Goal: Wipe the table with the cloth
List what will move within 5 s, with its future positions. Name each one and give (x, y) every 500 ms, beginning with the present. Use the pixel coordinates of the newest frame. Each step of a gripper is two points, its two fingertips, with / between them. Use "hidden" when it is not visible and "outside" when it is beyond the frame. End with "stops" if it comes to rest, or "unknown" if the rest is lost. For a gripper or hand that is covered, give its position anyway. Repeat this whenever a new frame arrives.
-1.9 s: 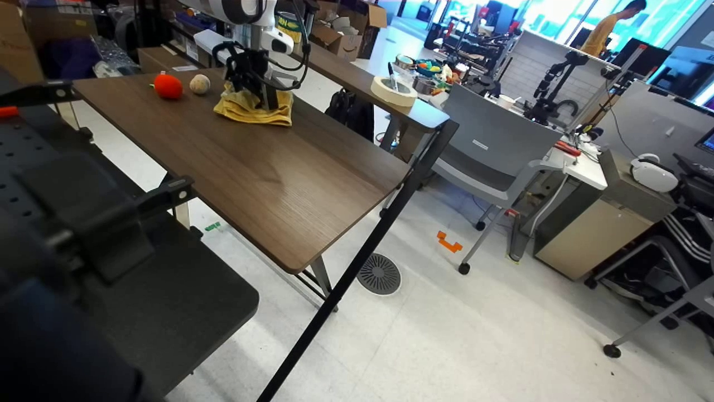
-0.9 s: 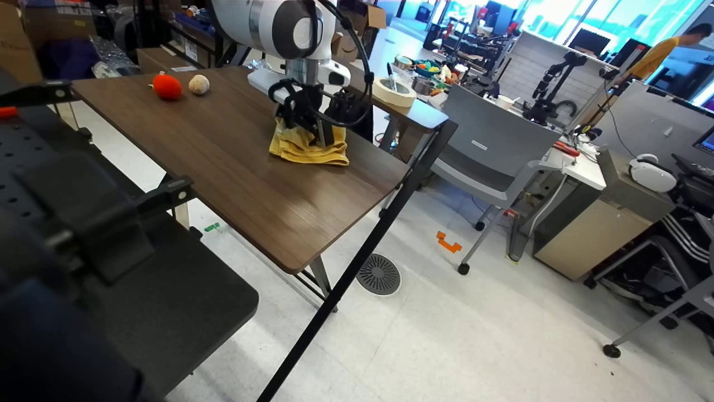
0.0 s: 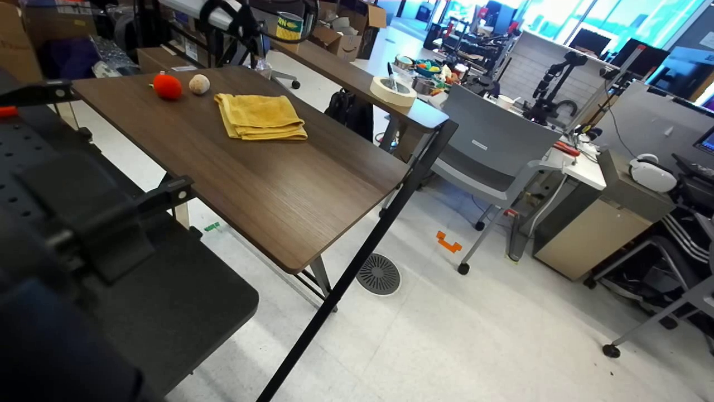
red plush vegetable with green stem: (167, 86) (167, 86) (167, 86) (167, 86) (167, 83) (173, 83) (197, 82) (273, 88) (352, 141) (361, 161) (369, 159)
small beige plush ball: (200, 84) (200, 84) (200, 84) (200, 84) (200, 84) (202, 84) (208, 84) (220, 84) stops
gripper: (254, 66)/(216, 52) (185, 49)/(137, 22) (176, 85)/(131, 58) (163, 86)/(122, 59) (176, 88)/(139, 63) (176, 98)/(153, 81) (190, 89)/(181, 82) (275, 90)/(268, 84) (351, 156)/(345, 150) (356, 173)/(346, 162) (322, 116)/(300, 92)

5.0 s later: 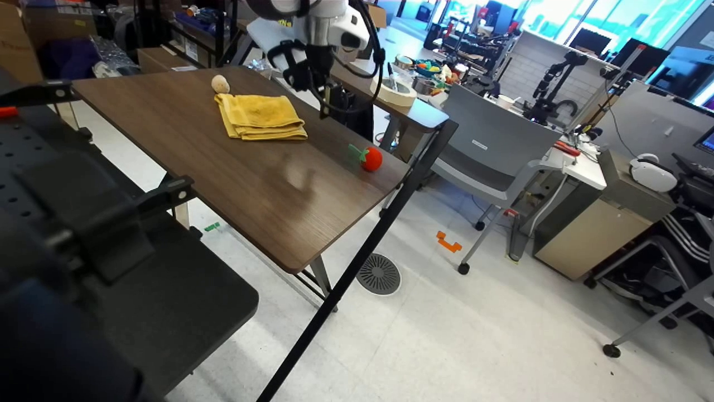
yellow cloth: (260, 117) (260, 117) (258, 114) (254, 109) (253, 109) (253, 109) (234, 111) (190, 116) (138, 119) (175, 131) (248, 173)
gripper: (322, 116)/(300, 92) (279, 108)/(255, 80) (242, 114)/(218, 90) (247, 111)/(223, 89) (260, 113)/(238, 91) (266, 102)/(245, 82) (257, 129)/(236, 111) (223, 133)/(192, 114) (162, 130)/(116, 117) (196, 131)/(154, 125) (265, 178)/(229, 169)

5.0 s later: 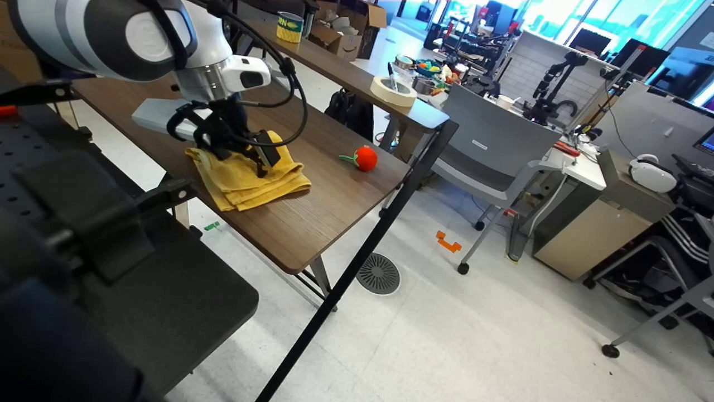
yellow cloth: (248, 173) (221, 157) (172, 125) (167, 119) (228, 141) (233, 137) (177, 108) (156, 94) (203, 114) (217, 124) (185, 110)
gripper: (265, 178)/(229, 169) (237, 171)/(201, 154) (179, 137)/(145, 114) (166, 130)/(135, 104) (238, 159)/(214, 136) (250, 162)/(226, 140) (187, 122)/(158, 103) (158, 106)/(126, 90) (219, 132)/(195, 117) (246, 151)/(224, 135) (197, 129)/(170, 110)

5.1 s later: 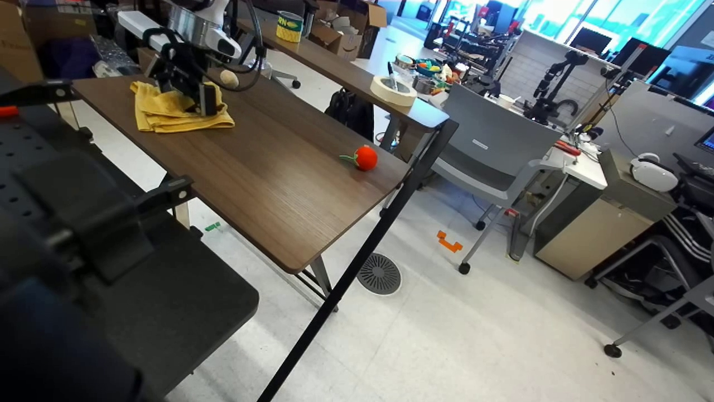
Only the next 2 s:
yellow cloth: (181, 108) (198, 117) (239, 144) (245, 148) (231, 135)
gripper: (191, 126)/(163, 107) (208, 136)/(183, 118) (252, 163)/(233, 146) (260, 172)/(240, 152) (233, 133)/(209, 111)

